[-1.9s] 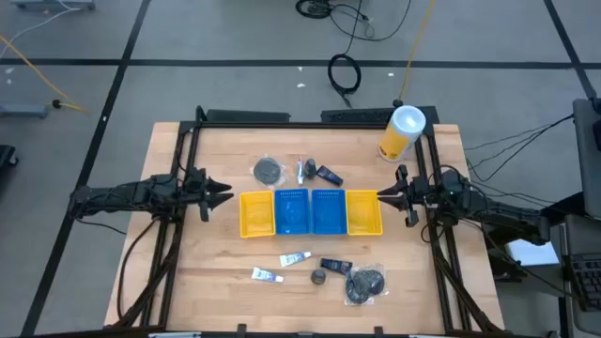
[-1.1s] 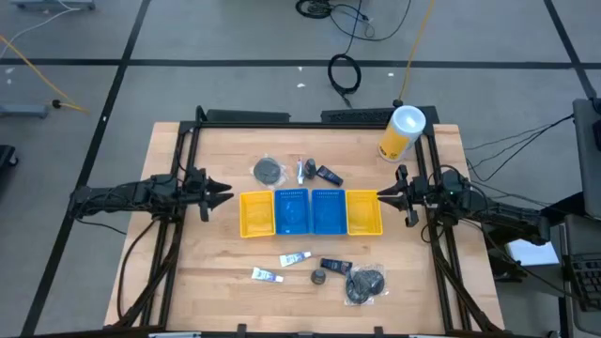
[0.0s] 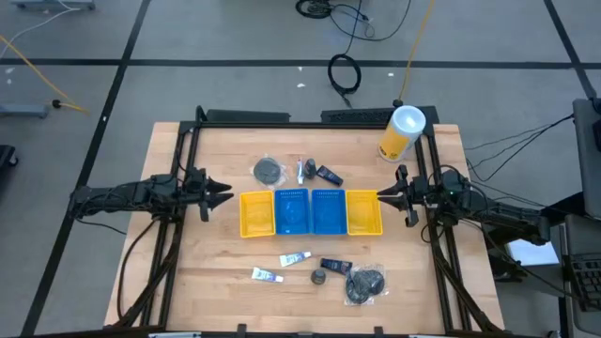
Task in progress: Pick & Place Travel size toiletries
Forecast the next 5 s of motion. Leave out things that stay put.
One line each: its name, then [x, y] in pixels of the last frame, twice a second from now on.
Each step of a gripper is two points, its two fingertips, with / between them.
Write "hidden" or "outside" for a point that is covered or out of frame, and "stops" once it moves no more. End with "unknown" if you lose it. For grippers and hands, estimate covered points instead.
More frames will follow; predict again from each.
robot's left gripper: [233, 188]/[234, 195] [233, 188]/[234, 195] [233, 188]/[234, 195] [232, 179]/[234, 186] [232, 179]/[234, 186] [238, 183]/[240, 190] [243, 184]/[245, 191] stops
robot's right gripper: [376, 201]/[375, 197] [376, 200]/[375, 197] [378, 197]/[377, 194] [383, 204]/[381, 200] [357, 245]/[355, 241] [336, 271]/[334, 267] [336, 279]/[331, 262] [328, 284]/[323, 266] [317, 281]/[314, 264] stops

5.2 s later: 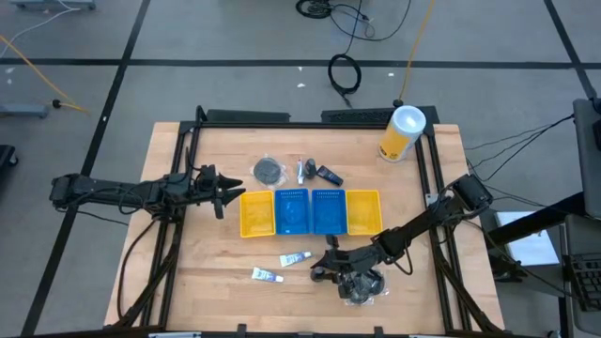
dark grey roll-on bottle: [317, 275] [316, 266] [316, 252] [318, 231] [319, 214] stops
robot's left gripper: [244, 183]/[246, 190] [245, 184]/[247, 192] [250, 192]/[249, 200] [277, 201]/[276, 211] [310, 215]/[309, 226] [311, 216]/[311, 227] [311, 211]/[311, 226] [315, 205]/[315, 223] [318, 203]/[319, 222] [328, 207]/[329, 226] [331, 208]/[332, 225]
robot's right gripper: [313, 277]/[312, 269] [312, 274]/[310, 266] [311, 245]/[310, 237] [312, 217]/[312, 209] [312, 217]/[312, 209] [311, 215]/[311, 207] stops

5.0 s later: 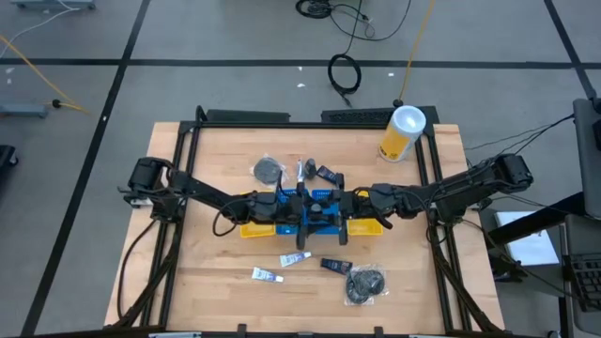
dark grey roll-on bottle: [316, 212] [315, 212] [313, 212] [296, 205] [273, 200] [263, 202] [264, 204] [261, 209] stops
robot's left gripper: [331, 208]/[332, 225] [331, 212]/[331, 224] [328, 212]/[329, 224] [311, 203]/[313, 214] [281, 197]/[285, 207] [267, 194]/[273, 202] stops
robot's right gripper: [308, 213]/[308, 205] [308, 213]/[308, 205] [308, 213]/[309, 196] [315, 212]/[316, 197] [318, 221]/[318, 206] [319, 221]/[318, 206] [318, 221]/[318, 206] [318, 221]/[318, 206] [307, 196]/[311, 184] [309, 171]/[316, 161] [309, 167]/[316, 159]

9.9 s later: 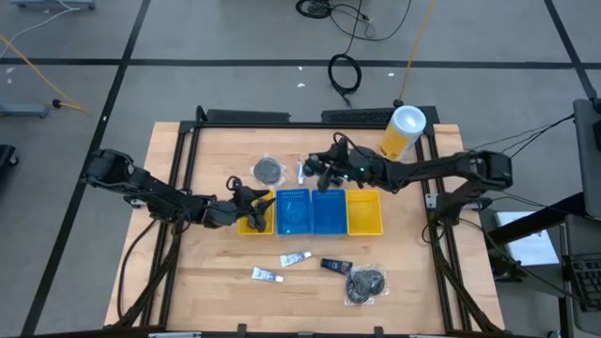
dark grey roll-on bottle: [310, 167] [309, 188] [309, 203] [309, 211] [308, 213] [308, 213] [308, 213] [308, 213] [309, 215] [310, 216] [294, 212]
robot's left gripper: [271, 191]/[276, 198] [280, 202]/[282, 210] [286, 210]/[287, 220] [288, 202]/[291, 218] [291, 203]/[294, 219] [305, 207]/[307, 224] [311, 208]/[313, 225] [313, 210]/[314, 227] [314, 213]/[314, 225] [314, 215]/[314, 227] [294, 208]/[297, 219]
robot's right gripper: [306, 160]/[309, 156] [307, 183]/[308, 178] [306, 199]/[307, 193] [306, 207]/[306, 201] [306, 208]/[306, 202] [306, 208]/[306, 202] [306, 210]/[306, 204] [306, 210]/[306, 204] [306, 210]/[306, 204] [306, 212]/[307, 203] [311, 211]/[311, 201]

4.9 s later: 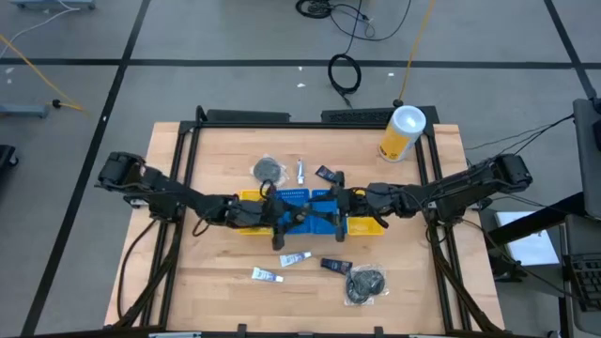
dark grey roll-on bottle: [300, 215] [270, 202] [259, 200] [263, 204] [258, 208] [253, 212] stops
robot's left gripper: [301, 211]/[303, 222] [266, 205]/[272, 214] [254, 206]/[262, 212] [254, 206]/[262, 214] [252, 208]/[261, 216] [251, 208]/[260, 216] [251, 203]/[261, 213] [250, 197]/[262, 207] [246, 174]/[260, 183] [246, 159]/[259, 166] [251, 160]/[263, 167]

